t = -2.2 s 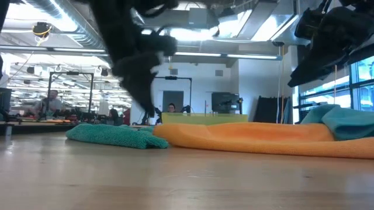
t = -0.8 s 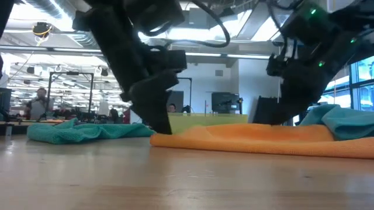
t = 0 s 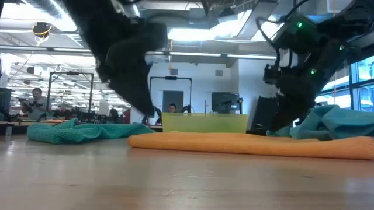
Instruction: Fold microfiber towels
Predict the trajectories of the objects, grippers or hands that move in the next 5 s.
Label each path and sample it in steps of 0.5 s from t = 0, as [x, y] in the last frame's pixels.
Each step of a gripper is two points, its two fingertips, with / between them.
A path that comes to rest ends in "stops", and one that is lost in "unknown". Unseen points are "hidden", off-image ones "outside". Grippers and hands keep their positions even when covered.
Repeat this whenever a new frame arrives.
orange microfiber towel: [252, 145] [252, 145] [243, 145] [227, 145] [210, 145] [210, 145] [210, 145] [214, 145] [221, 146] [226, 147] [227, 150]
robot's left gripper: [148, 116]/[151, 117] [239, 68]/[246, 62] [222, 139]/[227, 139] [154, 141]/[155, 143] [128, 104]/[131, 105] [102, 117]/[102, 117] [98, 135]/[98, 135] [117, 132]/[117, 132] [133, 126]/[133, 126] [217, 73]/[217, 73] [267, 163]/[268, 163]
robot's right gripper: [269, 131]/[271, 131] [258, 75]/[256, 79] [288, 41]/[283, 47] [296, 51]/[290, 58] [294, 94]/[294, 95] [286, 115]/[286, 116] [293, 128]/[293, 128] [301, 149]/[301, 149] [330, 145]/[330, 145] [319, 143]/[318, 144] [305, 139]/[305, 139]

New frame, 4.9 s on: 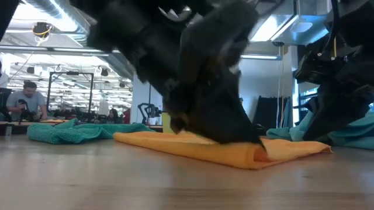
orange microfiber towel: [226, 148] [218, 152] [198, 149] [198, 149] [198, 149] [198, 149] [200, 149] [205, 142] [203, 130] [198, 115] [198, 116]
robot's left gripper: [263, 155]/[263, 155] [166, 191]/[166, 191] [140, 90]/[137, 89] [109, 112]/[82, 121] [110, 155]/[82, 172] [130, 153]/[111, 167] [120, 158]/[120, 159] [144, 125]/[144, 125] [155, 106]/[155, 106] [161, 72]/[161, 72] [171, 76]/[171, 76]
robot's right gripper: [305, 139]/[305, 139] [306, 138]/[305, 138] [310, 130]/[309, 130] [304, 124]/[303, 124] [302, 121]/[301, 121] [295, 113]/[294, 113] [352, 89]/[321, 95] [354, 129]/[300, 118] [327, 150]/[278, 123] [301, 152]/[267, 126] [276, 156]/[250, 127]

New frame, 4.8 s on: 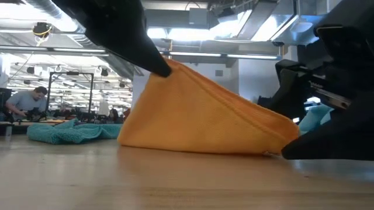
orange microfiber towel: [197, 116] [198, 117] [197, 118] [223, 109] [221, 113] [204, 135] [201, 129] [201, 131] [203, 136] [207, 139] [207, 139]
robot's left gripper: [169, 75]/[169, 75] [173, 77]/[173, 77] [167, 83]/[167, 83] [133, 65]/[133, 65] [108, 84]/[108, 84] [148, 103]/[148, 103] [150, 86]/[150, 86] [147, 122]/[147, 122] [149, 121]/[149, 123] [155, 101]/[154, 103] [149, 85]/[142, 86]
robot's right gripper: [288, 157]/[255, 127] [273, 160]/[257, 137] [278, 157]/[273, 150] [335, 150]/[333, 149] [301, 122]/[300, 122] [258, 121]/[257, 121] [245, 116]/[245, 116] [234, 132]/[234, 132] [237, 139]/[236, 136] [249, 112]/[248, 110] [266, 86]/[260, 86]

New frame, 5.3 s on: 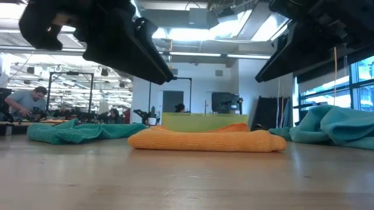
orange microfiber towel: [207, 139] [207, 139] [207, 139] [208, 139] [213, 138] [222, 134] [227, 132] [228, 131] [231, 118] [217, 85] [211, 77]
robot's left gripper: [170, 80]/[164, 82] [168, 104]/[157, 110] [159, 139]/[147, 157] [161, 131]/[153, 153] [158, 145]/[154, 155] [178, 144]/[178, 144] [192, 123]/[192, 123] [193, 122]/[193, 122] [196, 112]/[196, 112] [189, 60]/[189, 60] [188, 61]/[188, 61]
robot's right gripper: [263, 78]/[258, 79] [263, 79]/[258, 80] [263, 78]/[258, 80] [262, 79]/[258, 80] [262, 79]/[256, 79] [273, 91]/[255, 86] [267, 142]/[251, 118] [273, 150]/[262, 134] [272, 126]/[271, 125] [244, 63]/[244, 63] [231, 60]/[231, 60]

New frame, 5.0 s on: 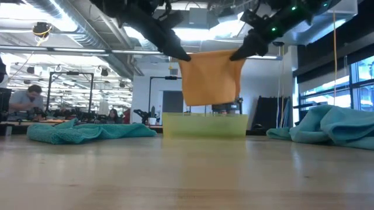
orange microfiber towel: [211, 77] [207, 97] [206, 105] [208, 108] [212, 112] [213, 113] [213, 114] [213, 116] [213, 121] stops
robot's left gripper: [188, 61]/[188, 61] [183, 74]/[183, 74] [183, 79]/[183, 79] [185, 97]/[185, 97] [183, 109]/[182, 109] [175, 106]/[174, 108] [193, 81]/[192, 80] [202, 37]/[201, 35] [204, 11]/[203, 9] outside outside
robot's right gripper: [231, 60]/[231, 60] [224, 81]/[224, 81] [223, 82]/[223, 82] [228, 96]/[228, 96] [232, 104]/[232, 104] [233, 101]/[230, 103] [219, 82]/[218, 86] [218, 103]/[218, 103] [213, 127]/[213, 127] [211, 106]/[211, 106] [223, 49]/[223, 50]

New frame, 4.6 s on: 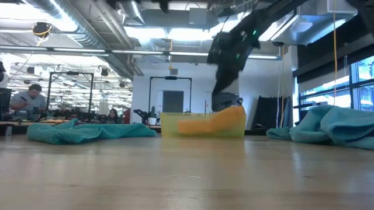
robot's left gripper: outside outside [162, 20]/[162, 17] [162, 47]/[163, 44] [158, 76]/[159, 74] [123, 76]/[123, 75] [75, 95]/[71, 94] [110, 99]/[103, 95] [96, 135]/[85, 132] [105, 134]/[95, 132] [100, 135]/[93, 133]
robot's right gripper: [212, 95]/[212, 96] [229, 47]/[229, 48] [251, 55]/[251, 55] [259, 69]/[258, 69] [257, 70]/[257, 70] [258, 69]/[257, 70] [257, 65]/[257, 66] stops

